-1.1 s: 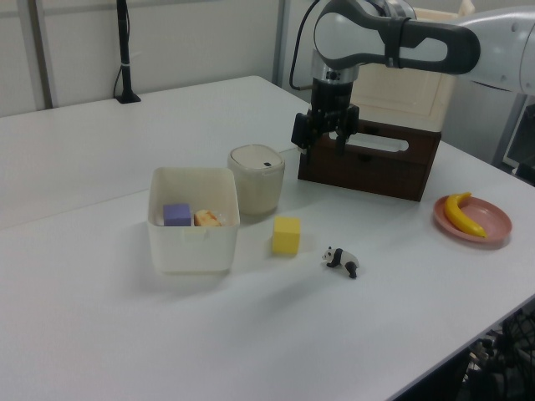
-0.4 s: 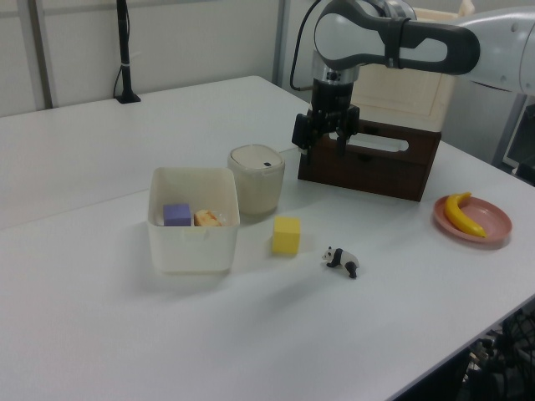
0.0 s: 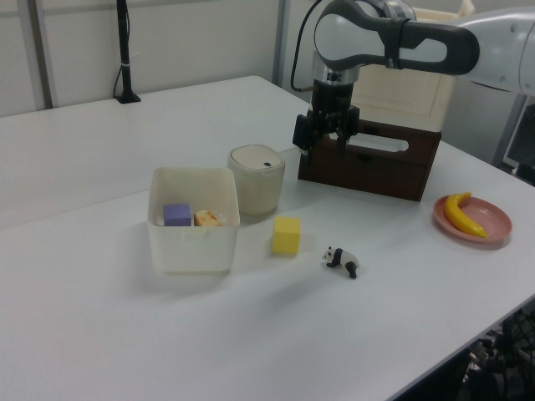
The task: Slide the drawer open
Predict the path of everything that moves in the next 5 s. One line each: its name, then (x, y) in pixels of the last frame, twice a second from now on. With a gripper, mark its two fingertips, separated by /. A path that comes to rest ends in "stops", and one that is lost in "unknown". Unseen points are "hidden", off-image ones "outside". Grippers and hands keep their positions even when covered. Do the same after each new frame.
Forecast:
dark brown drawer with white handle: (370, 140) (370, 140) (370, 140) (370, 140) (370, 140) (370, 140) (370, 140) (370, 141) (368, 145) (364, 154) (360, 158)
gripper: (338, 155)/(307, 164) (334, 158)/(311, 165) (349, 144)/(335, 153) (357, 141)/(346, 154) (362, 146)/(350, 159) (362, 147)/(350, 160) (367, 125)/(354, 137) (366, 141)/(354, 154) (360, 153)/(350, 165) (354, 161)/(345, 174) (340, 160)/(331, 173)

